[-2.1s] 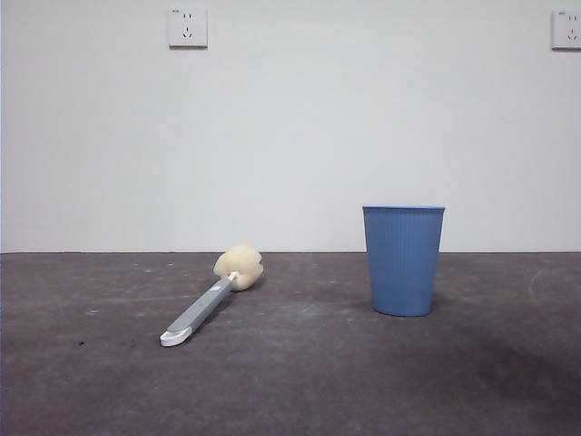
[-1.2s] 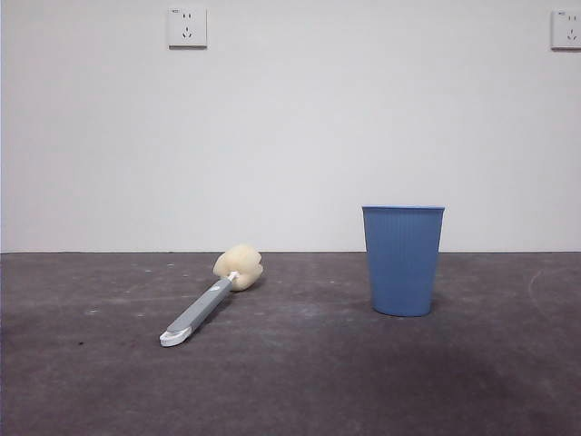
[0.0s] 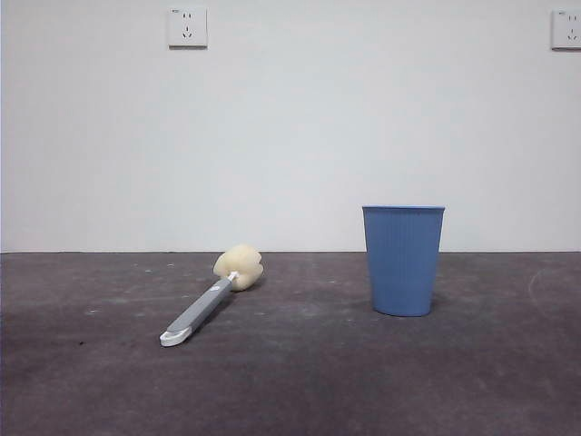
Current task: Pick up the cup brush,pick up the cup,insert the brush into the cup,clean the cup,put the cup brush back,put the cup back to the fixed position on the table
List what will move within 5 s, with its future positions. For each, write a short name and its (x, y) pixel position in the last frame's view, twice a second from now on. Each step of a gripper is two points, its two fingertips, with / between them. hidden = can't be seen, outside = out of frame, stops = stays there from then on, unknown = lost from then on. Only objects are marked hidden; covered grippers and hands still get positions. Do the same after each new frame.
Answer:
cup brush with sponge head and grey handle: (214, 292) (214, 292) (214, 292) (214, 292) (216, 287) (220, 271) (202, 166) (169, 118) (163, 124) (162, 125) (161, 133)
blue ribbed cup: (402, 260) (402, 260) (402, 260) (402, 260) (402, 260) (402, 260) (402, 260) (402, 260) (402, 260) (402, 260) (407, 243)
left gripper: outside (5, 104)/(54, 57) (133, 264)/(212, 269) (138, 317)/(216, 327) (154, 316)/(195, 323) (163, 302)/(182, 308) (141, 190)/(158, 197) (84, 136)/(106, 144) (70, 140)/(92, 148) (67, 141)/(91, 149) (55, 145)/(78, 154)
right gripper: outside outside outside outside outside outside (538, 17)/(578, 50) (421, 215)/(506, 244) (381, 254)/(460, 271) (359, 261)/(429, 274) (372, 251)/(425, 256)

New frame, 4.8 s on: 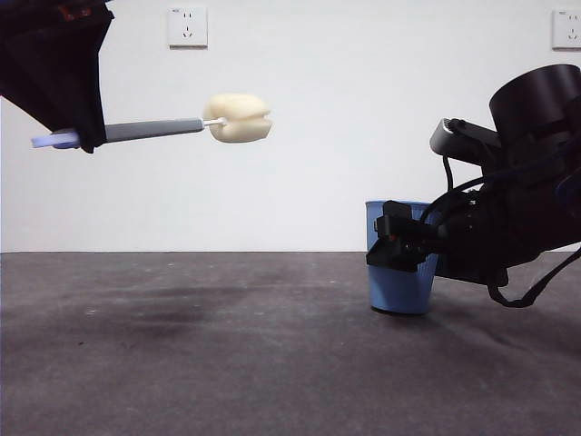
cup brush with sponge head and grey handle: (163, 125) (159, 146) (195, 164) (211, 183) (251, 207) (173, 203) (185, 215) (164, 190) (125, 149) (162, 203) (192, 282)
blue ribbed cup: (403, 257) (414, 221) (476, 217) (450, 213) (411, 217) (414, 219) (410, 217) (420, 203) (453, 126) (476, 32) (480, 21)
left gripper: (67, 141)/(91, 149) (34, 152)/(56, 164) (13, 159)/(31, 175) (17, 172)/(34, 191) (75, 184)/(95, 206) outside outside (11, 214)/(27, 235) outside (99, 232)/(122, 242) (147, 315)/(170, 324)
right gripper: (368, 261)/(419, 270) (381, 236)/(435, 234) (475, 260)/(478, 211) (459, 262)/(453, 208) (431, 274)/(415, 212) (434, 276)/(415, 214) (430, 274)/(412, 212) (428, 256)/(422, 200) (430, 157)/(465, 128) (430, 35)/(508, 38) (432, 16)/(513, 29)

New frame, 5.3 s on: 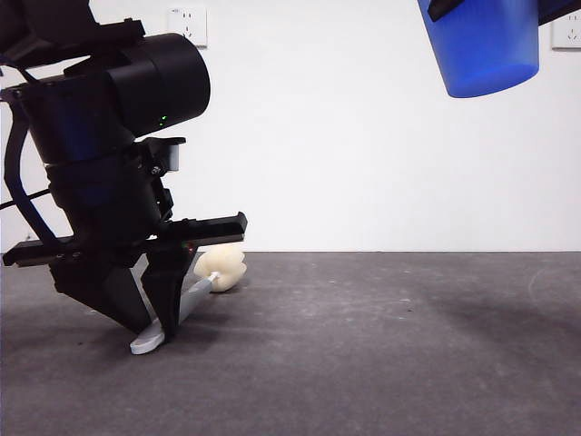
blue ribbed cup: (480, 23) (398, 96) (376, 224) (390, 256) stops
left gripper: (147, 331)/(170, 339) (111, 275)/(197, 267) (77, 150)/(154, 124) (56, 130)/(131, 102) (56, 130)/(131, 102) (54, 132)/(127, 105) (60, 130)/(111, 115) (79, 117)/(87, 124) (74, 84)/(82, 91) outside outside
right gripper: (432, 17)/(514, 31) (359, 107)/(426, 120) (343, 237)/(398, 238) (358, 266)/(410, 265) (361, 264)/(423, 265) (388, 201)/(471, 222) (452, 115)/(533, 159) (528, 82)/(579, 127) stops

